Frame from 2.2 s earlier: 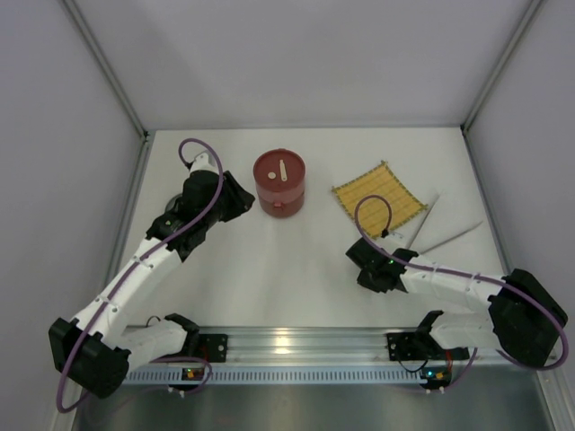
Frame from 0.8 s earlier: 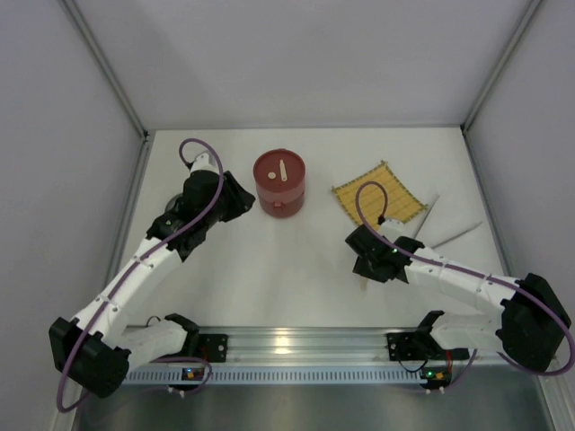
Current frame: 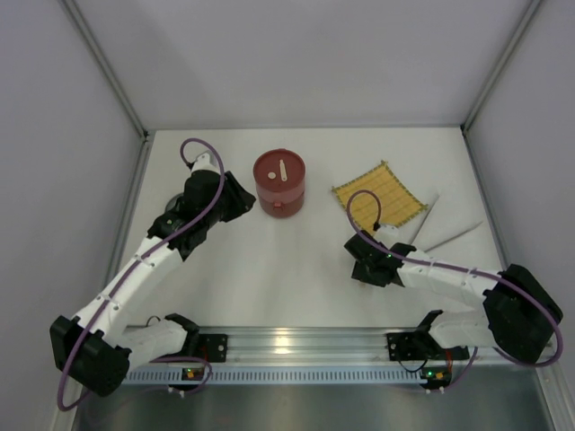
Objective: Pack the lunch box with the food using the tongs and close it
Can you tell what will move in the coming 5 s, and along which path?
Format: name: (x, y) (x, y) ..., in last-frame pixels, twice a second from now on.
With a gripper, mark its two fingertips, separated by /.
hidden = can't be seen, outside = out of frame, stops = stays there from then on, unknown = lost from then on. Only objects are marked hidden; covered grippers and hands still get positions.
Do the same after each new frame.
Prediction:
small cream spoon: (364, 277) hidden hidden hidden hidden hidden hidden hidden hidden hidden (293, 156)
robot's right gripper: (359, 273)/(371, 276) (358, 270)/(361, 271) (357, 269)/(360, 270) (361, 269)/(361, 269) (360, 267)/(362, 268) (360, 271)/(367, 273) (358, 272)/(364, 273) (360, 272)/(362, 273) (346, 241)/(349, 242) (308, 181)/(311, 181) (291, 162)/(294, 162)

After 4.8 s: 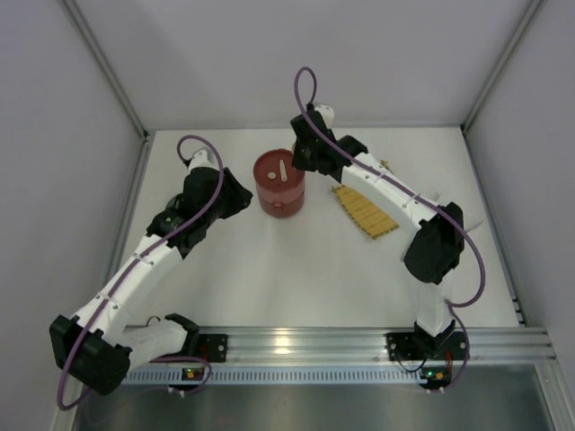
small cream spoon: (296, 154) (288, 161) (288, 163) stops
gray translucent lid with red latches: (188, 209) (188, 209) hidden hidden (188, 209) (188, 209) (188, 208) (188, 206) (186, 199) (193, 167) (215, 121)
robot's left gripper: (239, 199)/(250, 193) (238, 199)/(250, 194) (237, 198)/(248, 192) (231, 192)/(243, 185) (198, 188)/(207, 177) (187, 212)/(191, 193) (183, 217)/(181, 199) (186, 207)/(185, 195) (187, 198)/(187, 191) (186, 173)/(191, 167) (210, 116)/(216, 111)
robot's right gripper: (296, 161)/(298, 161) (289, 165)/(291, 166) (287, 166)/(293, 167) (293, 162)/(301, 163) (328, 158)/(337, 159) (334, 175)/(342, 175) (341, 173)/(350, 174) (340, 174)/(348, 175) (340, 174)/(348, 175) (344, 172)/(352, 173) (348, 177)/(356, 178)

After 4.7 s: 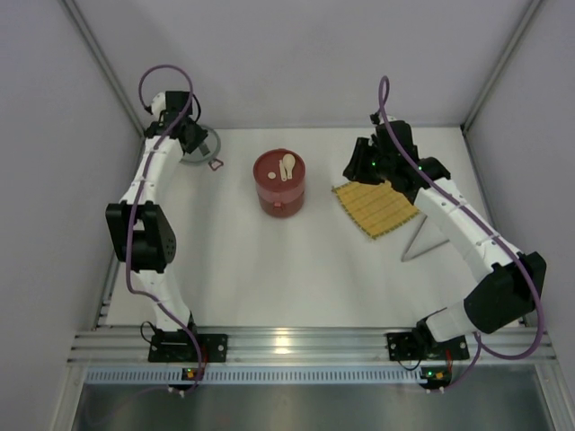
gray translucent lid with red latches: (198, 144) (230, 101) (256, 127) (271, 151) (278, 161) (279, 166) stops
robot's left gripper: (194, 145)/(200, 139) (225, 102)/(231, 97) (261, 124)/(269, 122) (269, 158)/(277, 156) (274, 156)/(281, 154) (276, 162)/(284, 160) stops
robot's right gripper: (345, 172)/(353, 173) (349, 180)/(358, 181) (353, 187)/(361, 188) (356, 191)/(364, 192) (356, 191)/(364, 192) (356, 191)/(364, 192) (356, 191)/(364, 192) (356, 191)/(364, 192) (356, 191)/(364, 192) (356, 190)/(364, 192) (336, 167)/(339, 167)

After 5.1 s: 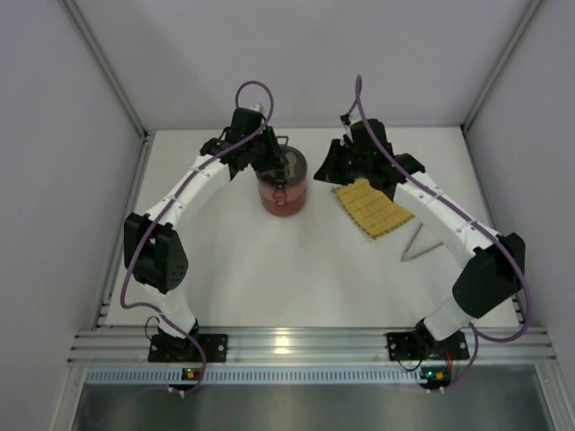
robot's right gripper: (314, 177)/(315, 177) (266, 181)/(266, 181) (264, 187)/(265, 187) (269, 189)/(269, 189) (270, 191)/(270, 191) (276, 204)/(276, 204) (294, 196)/(294, 196) (303, 130)/(303, 130) (285, 117)/(286, 117) (282, 136)/(282, 136) (292, 165)/(292, 165)

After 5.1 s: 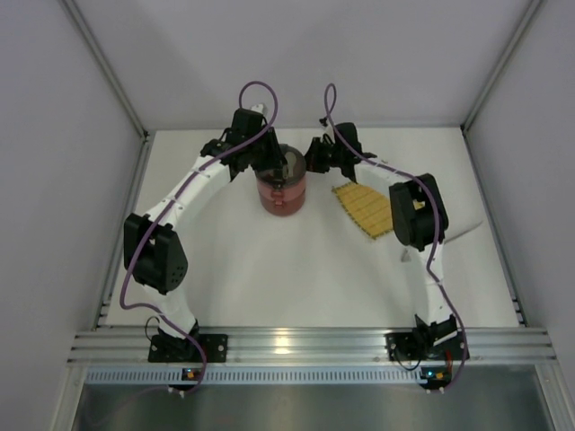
red cylindrical lunch box: (281, 183) (279, 184) (273, 185) (269, 185) (266, 187) (261, 189) (261, 189) (261, 189) (261, 189) (260, 190) (258, 194)
small cream spoon: (290, 163) (288, 164) hidden hidden (273, 168) (267, 174) stops
gray translucent lid with red latches: (281, 166) (279, 167) (272, 167) (267, 168) (265, 169) (259, 173) (258, 173) (258, 173) (258, 173) (257, 174) (255, 178)
robot's left gripper: (278, 166)/(285, 164) (277, 167)/(284, 165) (266, 169)/(279, 166) (258, 169)/(278, 164) (244, 175)/(266, 166) (229, 178)/(252, 167) (219, 194)/(233, 182) (228, 222)/(228, 222) (238, 232)/(238, 232) (244, 223)/(244, 223) (235, 218)/(235, 218)
robot's right gripper: (294, 168)/(294, 168) (301, 164)/(301, 164) (295, 174)/(295, 174) (271, 205)/(272, 205) (282, 202)/(282, 202) (292, 160)/(294, 160) (287, 137)/(289, 137) (279, 134)/(281, 135) (271, 147)/(272, 148) (266, 167)/(267, 168) (266, 188)/(267, 188)

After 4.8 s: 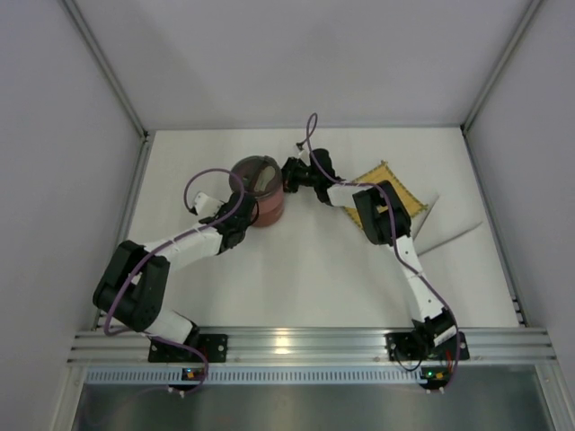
red cylindrical lunch box: (258, 193) (258, 196) (252, 187) (250, 181) stops
small cream spoon: (266, 177) (265, 182) (259, 173) (258, 166) stops
gray translucent lid with red latches: (255, 177) (256, 180) (250, 171) (248, 164) stops
robot's left gripper: (240, 218)/(240, 218) (231, 218)/(231, 218) (219, 210)/(219, 210) (225, 199)/(225, 199) (215, 197)/(215, 197) (213, 183)/(213, 183) (216, 150)/(216, 150) (212, 145)/(212, 145) (216, 150)/(216, 150) (217, 152)/(217, 152) (211, 146)/(211, 146)
robot's right gripper: (263, 186)/(263, 186) (274, 185)/(274, 186) (277, 193)/(277, 194) (251, 213)/(251, 213) (263, 213)/(263, 213) (281, 161)/(281, 161) (288, 152)/(289, 152) (290, 164)/(290, 164) (284, 163)/(285, 163) (279, 165)/(280, 165) (282, 151)/(282, 151)

